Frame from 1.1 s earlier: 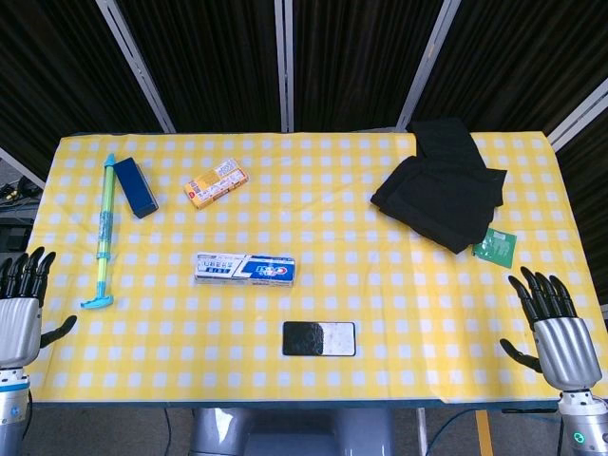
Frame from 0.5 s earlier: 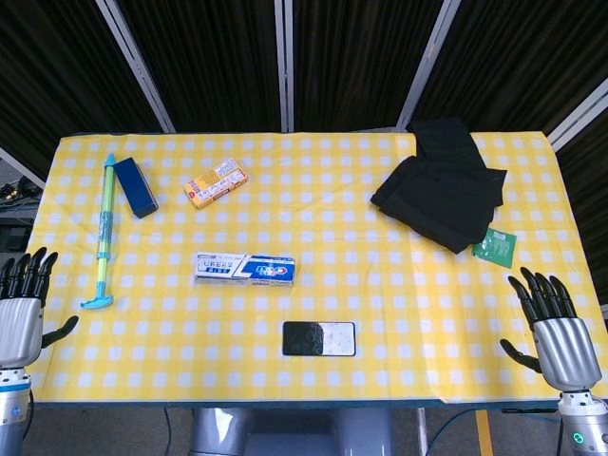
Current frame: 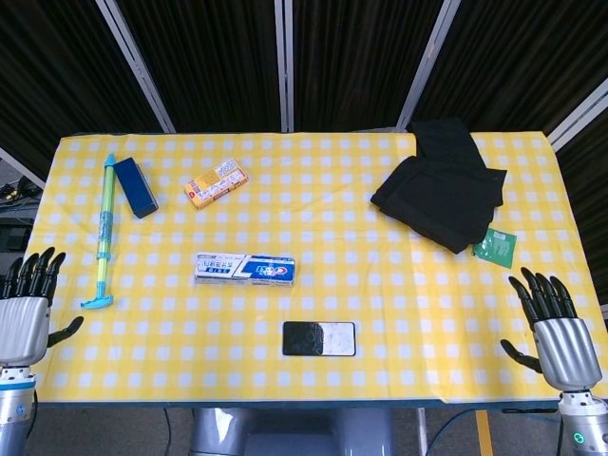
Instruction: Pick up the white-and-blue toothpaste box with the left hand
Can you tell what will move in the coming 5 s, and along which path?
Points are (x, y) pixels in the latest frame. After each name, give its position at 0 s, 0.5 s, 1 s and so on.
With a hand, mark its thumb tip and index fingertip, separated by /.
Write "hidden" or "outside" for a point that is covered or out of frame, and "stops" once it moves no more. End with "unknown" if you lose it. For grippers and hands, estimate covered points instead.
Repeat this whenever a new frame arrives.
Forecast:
white-and-blue toothpaste box: (245, 269) (245, 269) (245, 269) (245, 269) (245, 269) (244, 269) (242, 270) (241, 253) (275, 229) (287, 206) (288, 200)
white toothpaste tube: hidden hidden hidden hidden hidden hidden hidden hidden hidden (261, 215) (245, 235)
left robot hand: (82, 318)/(65, 254) (120, 290)/(120, 223) (178, 272)/(194, 210) (240, 283)/(264, 231) (254, 291)/(278, 241) (258, 291)/(281, 248) (259, 290)/(281, 255) (262, 277)/(283, 239) (295, 241)/(302, 206) (309, 219)/(313, 182) (310, 213)/(314, 176)
right robot hand: (502, 340)/(510, 277) (505, 338)/(517, 275) (516, 334)/(534, 270) (523, 332)/(544, 265) (530, 329)/(556, 262) (534, 328)/(563, 261) stops

